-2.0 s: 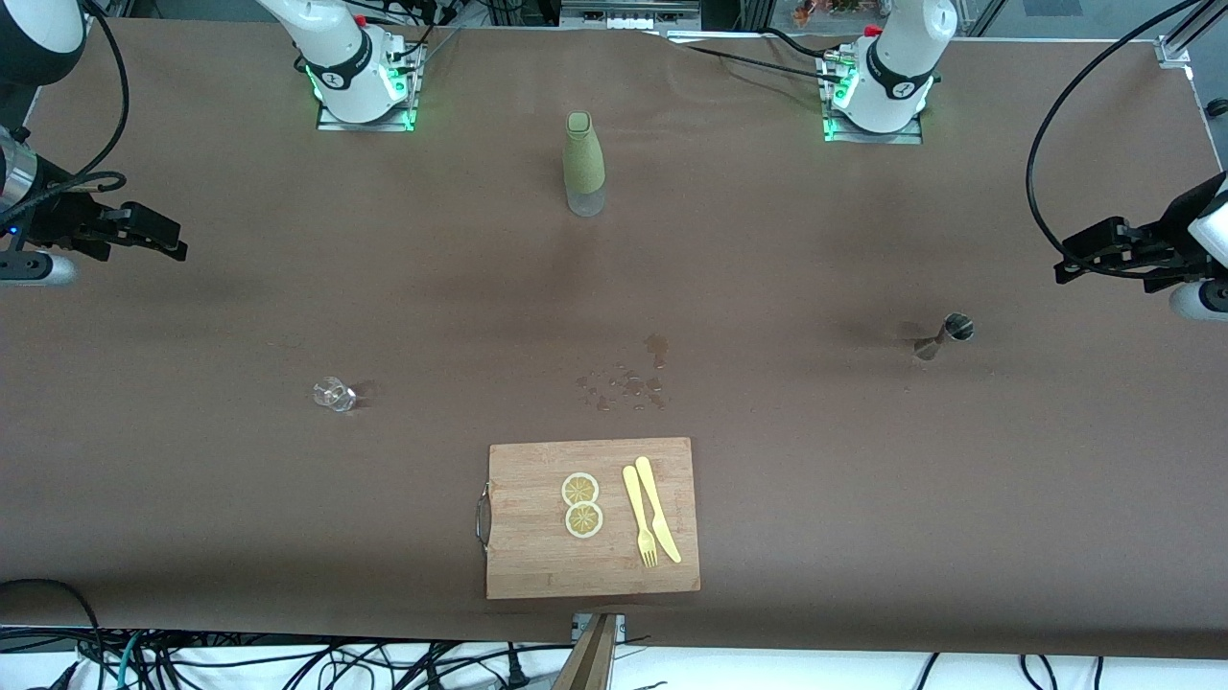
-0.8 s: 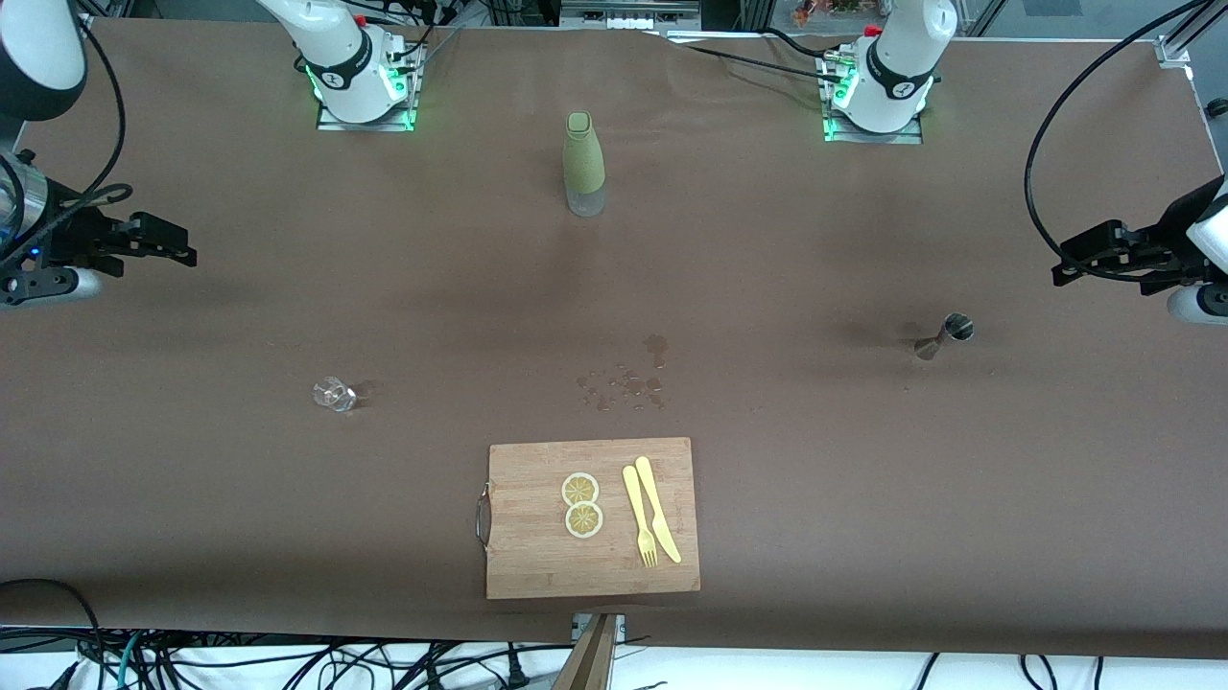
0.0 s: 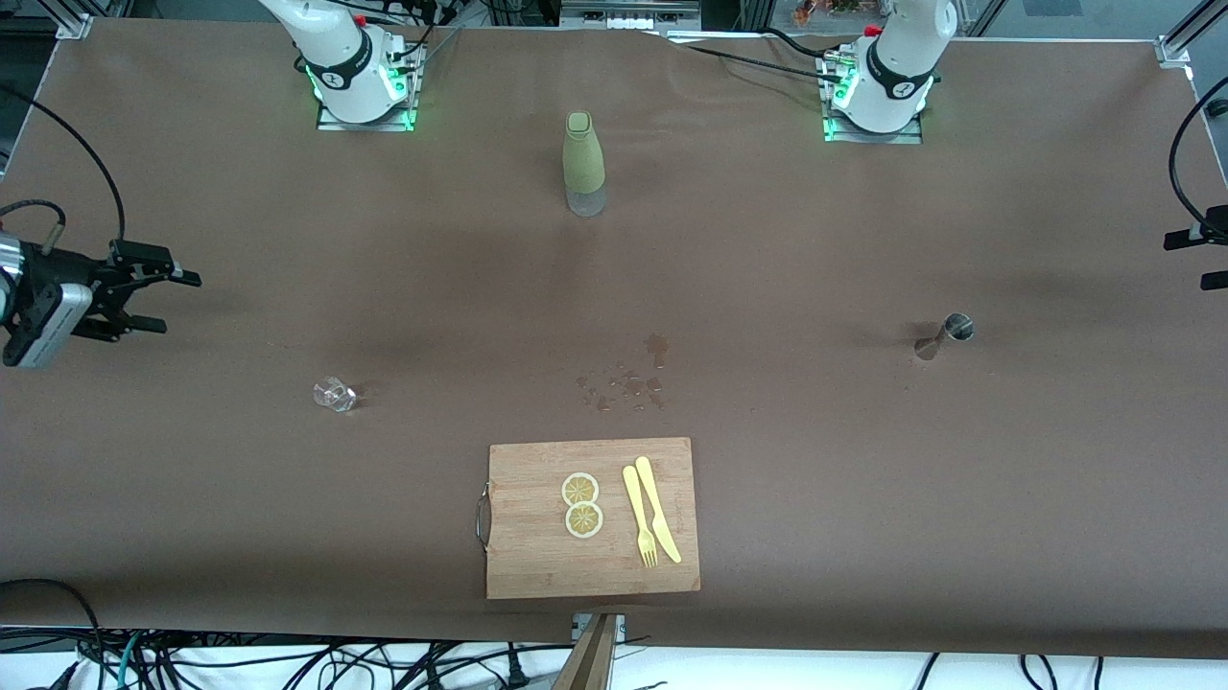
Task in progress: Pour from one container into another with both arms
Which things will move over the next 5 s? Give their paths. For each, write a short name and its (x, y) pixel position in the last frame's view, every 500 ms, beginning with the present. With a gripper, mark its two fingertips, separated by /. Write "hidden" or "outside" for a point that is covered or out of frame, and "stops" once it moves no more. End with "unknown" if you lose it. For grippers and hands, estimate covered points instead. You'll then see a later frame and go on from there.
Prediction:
small clear glass: (336, 395) (336, 395) (336, 395) (336, 395) (336, 395) (336, 395) (335, 394) (345, 391) (381, 390) (416, 389) (504, 377)
metal jigger: (944, 337) (944, 337) (944, 337) (944, 337) (944, 337) (944, 337) (944, 337) (942, 337) (937, 337) (933, 337) (860, 359)
robot's left gripper: (1165, 244)/(1201, 280) (1108, 281)/(1114, 331) (1025, 303)/(1033, 354) (974, 314)/(981, 363) (947, 318)/(949, 367) (935, 317)/(935, 366) (936, 317)/(936, 362) (934, 322)/(934, 351) (935, 330)/(936, 341) (924, 334)/(924, 345) (864, 361)/(864, 373)
robot's right gripper: (164, 325)/(197, 282) (229, 375)/(244, 323) (271, 415)/(282, 363) (322, 418)/(329, 368) (338, 416)/(344, 367) (343, 415)/(348, 367) (357, 409)/(360, 378) (361, 397)/(362, 391) (386, 399)/(386, 392) (450, 390)/(449, 382) (529, 378)/(528, 370)

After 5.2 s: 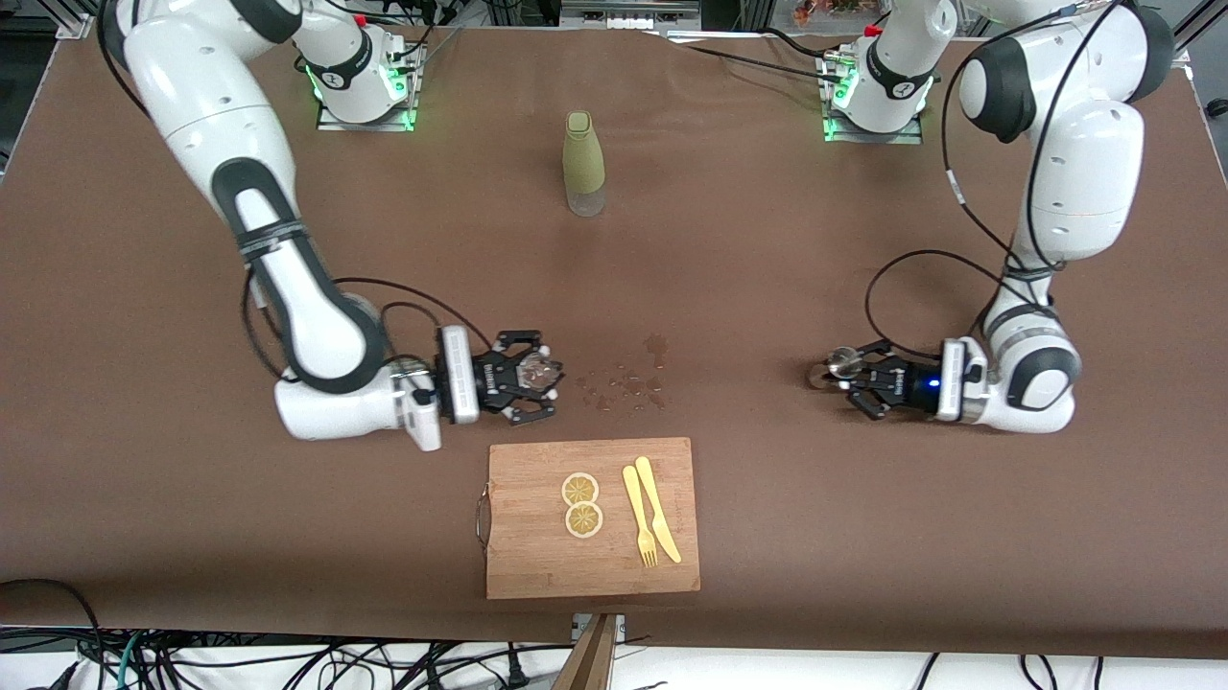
small clear glass: (537, 372) (602, 368) (657, 363) stops
metal jigger: (833, 368) (758, 374) (697, 379) (688, 377) (686, 376) stops
robot's left gripper: (826, 364)/(824, 376) (732, 376)/(730, 388) (686, 373)/(685, 385) (677, 371)/(676, 382) stops
robot's right gripper: (571, 373)/(570, 366) (655, 376)/(655, 368) (684, 380)/(685, 373) (689, 376)/(690, 369) (677, 385)/(677, 378) stops

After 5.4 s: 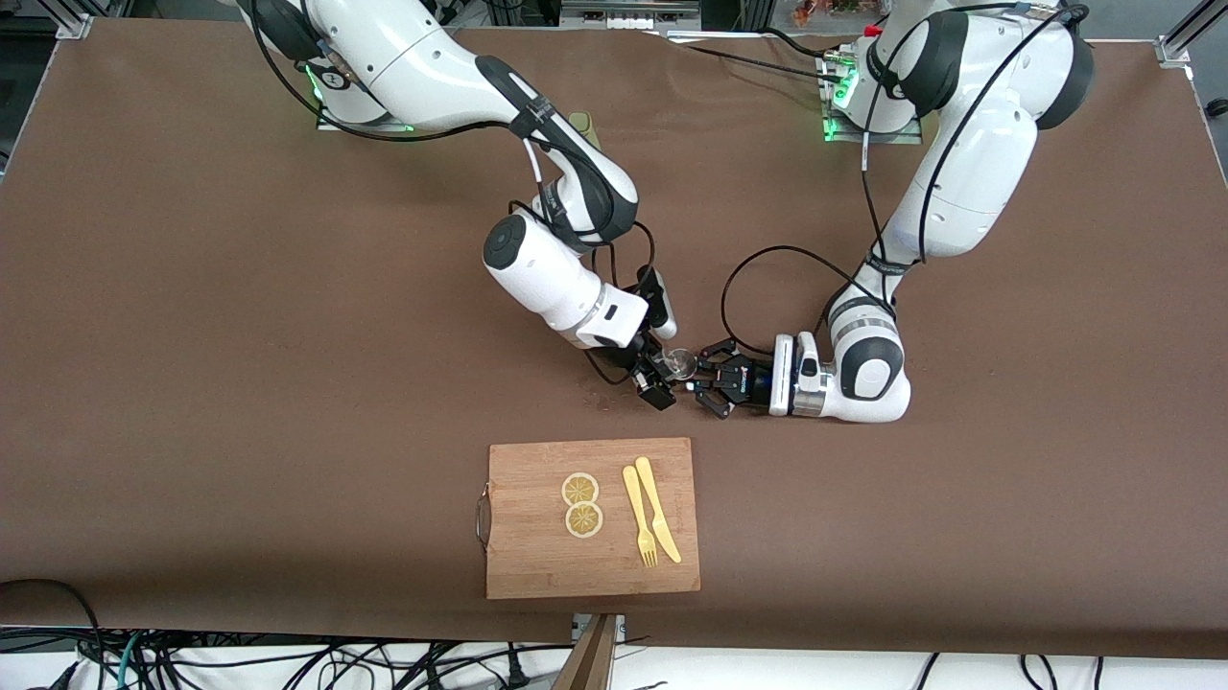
small clear glass: (662, 362) (658, 367) (653, 371) (622, 384) (530, 410) (411, 410) (371, 368) (374, 347) stops
metal jigger: (679, 372) (710, 376) (741, 379) (802, 379) (928, 359) (986, 330) (967, 337) (954, 336) stops
robot's left gripper: (671, 367)/(670, 378) (672, 367)/(671, 379) (704, 377)/(703, 388) (793, 380)/(793, 391) (929, 356)/(930, 368) (976, 328)/(978, 339) (956, 337)/(957, 348) (942, 334)/(943, 346) (984, 321)/(988, 360) (1098, 294)/(1099, 344) (1175, 309)/(1213, 346)
robot's right gripper: (675, 393)/(674, 387) (674, 395)/(674, 389) (680, 392)/(682, 385) (644, 399)/(646, 392) (553, 421)/(554, 413) (441, 417)/(442, 409) (406, 372)/(406, 365) (403, 353)/(403, 346) (402, 359)/(403, 343) (378, 376)/(384, 328) (335, 373)/(339, 324)

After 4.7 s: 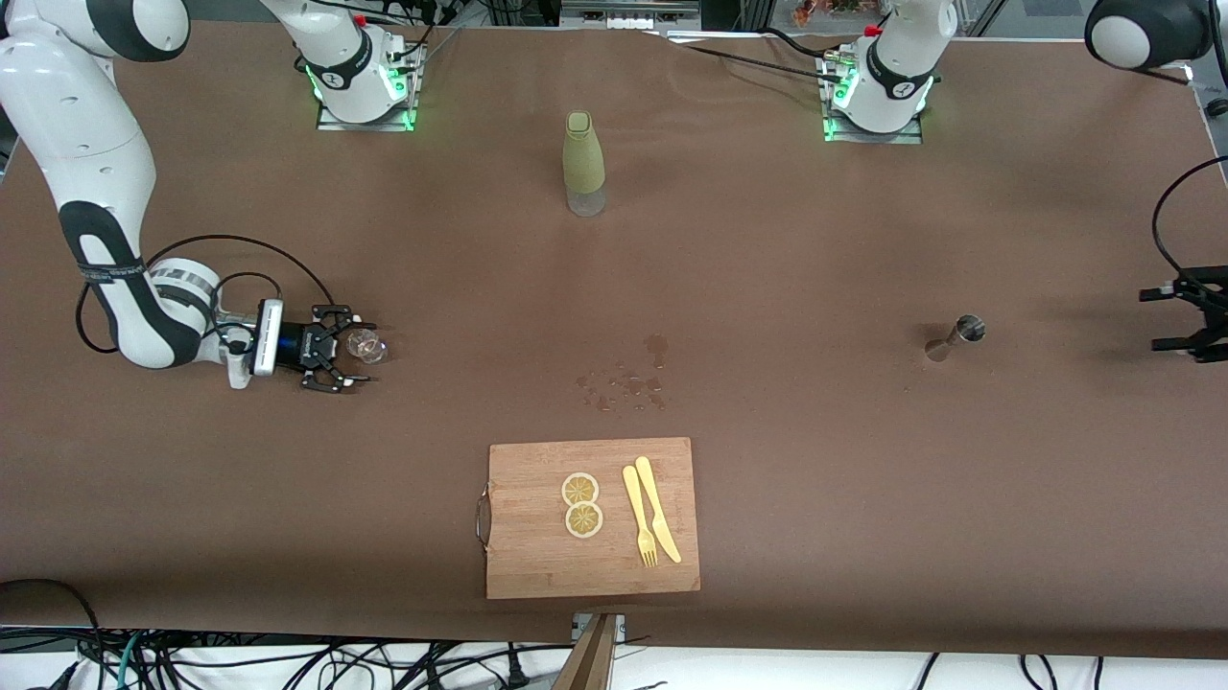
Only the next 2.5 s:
robot's left gripper: (1136, 298)/(1147, 343) (1189, 326)/outside (1193, 342)/outside (1070, 294)/(1146, 292) (1034, 286)/(1110, 282) (1021, 273)/(1096, 266)
robot's right gripper: (369, 376)/(375, 328) (314, 374)/(316, 324) (270, 372)/(268, 324) (198, 332)/(219, 293) (135, 262)/(196, 241) (146, 229)/(213, 237)

